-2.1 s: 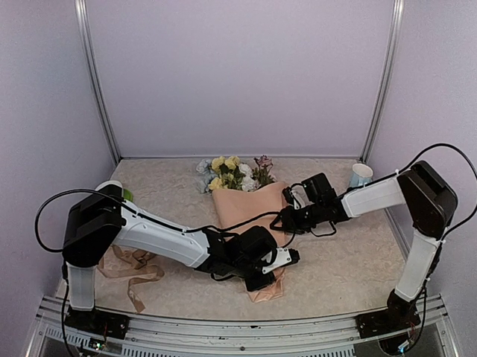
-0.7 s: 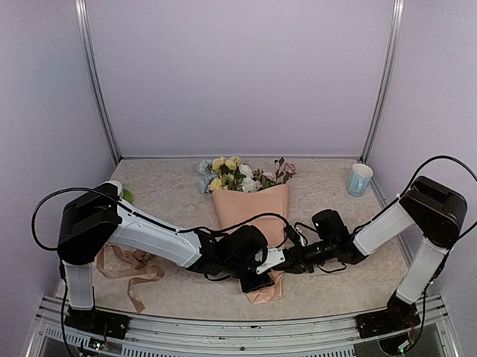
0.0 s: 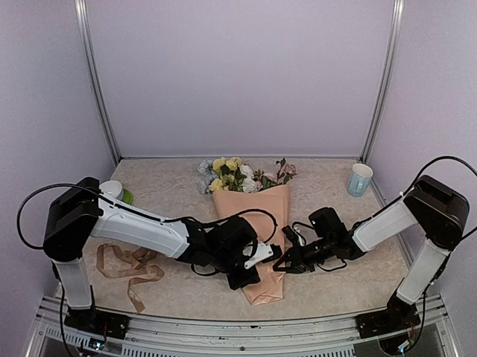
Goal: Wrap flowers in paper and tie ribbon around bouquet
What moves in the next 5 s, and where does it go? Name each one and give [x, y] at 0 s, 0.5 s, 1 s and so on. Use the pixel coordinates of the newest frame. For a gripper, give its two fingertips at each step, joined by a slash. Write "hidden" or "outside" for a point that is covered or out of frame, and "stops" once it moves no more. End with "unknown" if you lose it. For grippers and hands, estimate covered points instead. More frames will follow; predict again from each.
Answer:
tan satin ribbon: [131, 269] [131, 269] [131, 269] [131, 269] [131, 269] [131, 269] [131, 269] [131, 269] [134, 271] [168, 223] [172, 224]
robot's left gripper: [257, 278]/[258, 283] [251, 297]/[252, 301] [241, 253]/[244, 255] [198, 220]/[202, 220] [233, 225]/[236, 226] [207, 210]/[210, 210] [183, 198]/[196, 199] [149, 267]/[170, 272] [164, 278]/[167, 278] [207, 183]/[207, 183] [162, 124]/[162, 124]
robot's right gripper: [274, 269]/[274, 269] [274, 269]/[274, 269] [274, 268]/[274, 268] [275, 267]/[275, 267] [276, 267]/[276, 267] [276, 267]/[276, 267] [278, 267]/[278, 267] [278, 266]/[278, 266] [278, 266]/[278, 266] [278, 262]/[278, 262] [278, 257]/[278, 257]

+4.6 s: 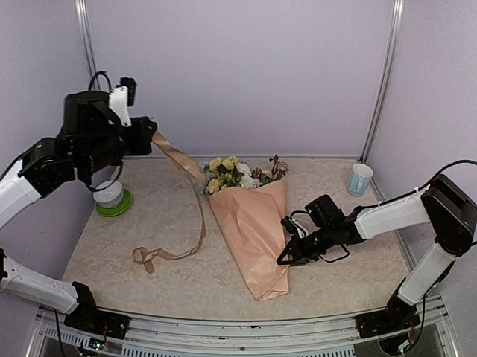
flower bouquet in peach paper: [250, 215] [247, 207] [245, 191] [245, 191] [245, 191] [245, 191] [245, 193] [245, 200] [243, 207] [244, 213] [245, 217]
tan satin ribbon: [181, 205] [169, 231] [232, 264] [230, 258] [231, 252] [245, 256] [252, 257] [252, 257] [252, 257] [255, 254] [262, 248]
robot's left gripper: [157, 127]/[157, 127] [216, 203]/[216, 203] [302, 274]/[302, 274] [309, 249]/[309, 250] [315, 211]/[327, 246] [314, 237]/[313, 265] [241, 199]/[255, 214] [149, 244]/[170, 242] [156, 258]/[169, 257] [176, 212]/[176, 212] [219, 203]/[219, 203]
robot's right gripper: [278, 262]/[278, 262] [274, 246]/[274, 246] [264, 219]/[264, 219] [267, 217]/[267, 217] [268, 217]/[268, 217] [270, 218]/[270, 218] [270, 222]/[270, 222] [265, 237]/[265, 237] [264, 246]/[264, 246] [264, 262]/[264, 262] [263, 267]/[263, 267]

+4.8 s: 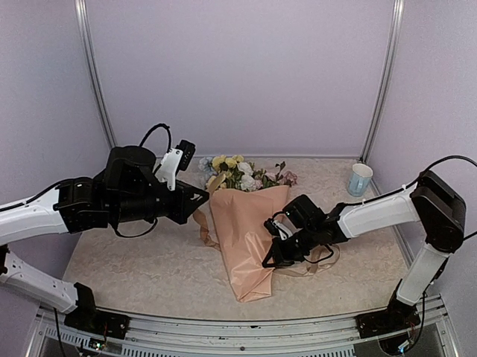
tan satin ribbon: [261, 246] [264, 251] [266, 256] [268, 257] [271, 258] [272, 237] [256, 235] [249, 237] [247, 239] [245, 242] [243, 242]
robot's left gripper: [207, 196]/[207, 196] [250, 208]/[250, 208] [266, 241]/[266, 241] [267, 245]/[267, 245] [267, 245]/[267, 245] [266, 244]/[266, 244] [261, 244]/[261, 244] [259, 242]/[259, 242] stops
robot's right gripper: [264, 265]/[264, 265] [262, 268]/[262, 268] [262, 273]/[267, 273] [303, 237]/[327, 242] [338, 259]/[338, 259] [342, 174]/[342, 174] [255, 178]/[255, 178] [250, 175]/[251, 175] [253, 179]/[269, 176] [267, 231]/[275, 230] [267, 228]/[267, 228]

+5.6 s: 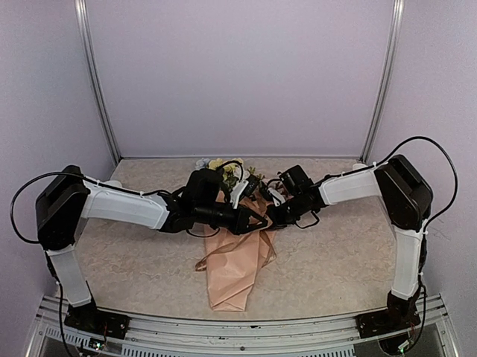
flower bouquet in peach paper: [237, 222] [233, 225] [233, 226] [234, 226] [234, 226] [234, 226] [236, 226] [241, 226] [244, 227] stops
tan satin ribbon: [240, 244] [233, 235] [233, 235] [233, 237] [233, 238] [233, 238] [235, 236] [239, 230] [237, 240] [241, 245] [242, 245]
robot's left gripper: [266, 223]/[266, 223] [238, 213]/[238, 213] [248, 220]/[248, 220] [249, 223]/[249, 223] [248, 223]/[248, 223] [248, 222]/[248, 222] [247, 216]/[247, 216] [238, 177]/[238, 177] [238, 238]/[238, 238] [246, 245]/[246, 245] [246, 245]/[246, 245]
robot's right gripper: [260, 227]/[260, 227] [262, 226]/[262, 226] [263, 213]/[271, 212] [201, 241]/[223, 228] [189, 279]/[211, 264] [196, 279]/[214, 268] [224, 282]/[224, 282] [247, 282]/[247, 282] [252, 279]/[252, 279] [255, 246]/[265, 248] [248, 230]/[257, 230]

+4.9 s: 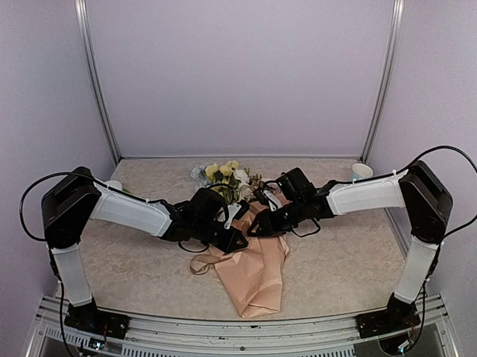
tan satin ribbon: [242, 245] [242, 245] [242, 244] [242, 243] [246, 240] [256, 233] [258, 240] stops
robot's left gripper: [246, 245]/[246, 245] [246, 245]/[246, 245] [245, 244]/[245, 244] [246, 221]/[246, 221] [253, 221]/[253, 221] [289, 182]/[289, 182] [269, 231]/[269, 231] stops
robot's right gripper: [249, 233]/[257, 232] [252, 226]/[259, 226] [252, 232]/[252, 232] [264, 233]/[264, 233] [278, 234]/[278, 234] [278, 242]/[278, 242] [278, 241]/[278, 241] [284, 219]/[292, 220] [287, 238]/[294, 238] [284, 237]/[292, 234] [282, 243]/[290, 239]

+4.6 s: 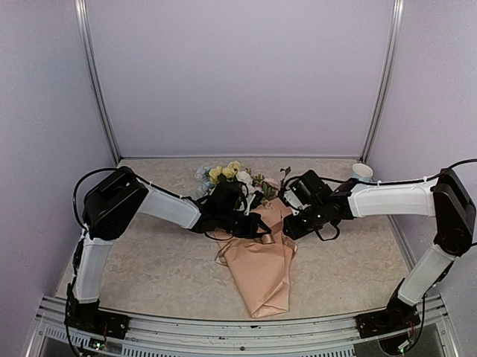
tan satin ribbon: [258, 242] [260, 239] [262, 237] [262, 237] [259, 239] [257, 241] [251, 233] [263, 201] [258, 226] [257, 233] [256, 233]
robot's left gripper: [269, 233]/[269, 233] [269, 233]/[269, 233] [268, 233]/[268, 233] [268, 233]/[268, 233] [266, 232]/[266, 232] [264, 230]/[264, 230] [251, 204]/[251, 204] [285, 153]/[285, 153] [277, 190]/[277, 190] [266, 205]/[275, 206] [250, 185]/[268, 202]
robot's right gripper: [284, 232]/[292, 228] [282, 245]/[289, 241] [295, 229]/[295, 229] [287, 201]/[287, 201] [269, 213]/[269, 213] [262, 245]/[262, 245] [263, 250]/[263, 250] stops

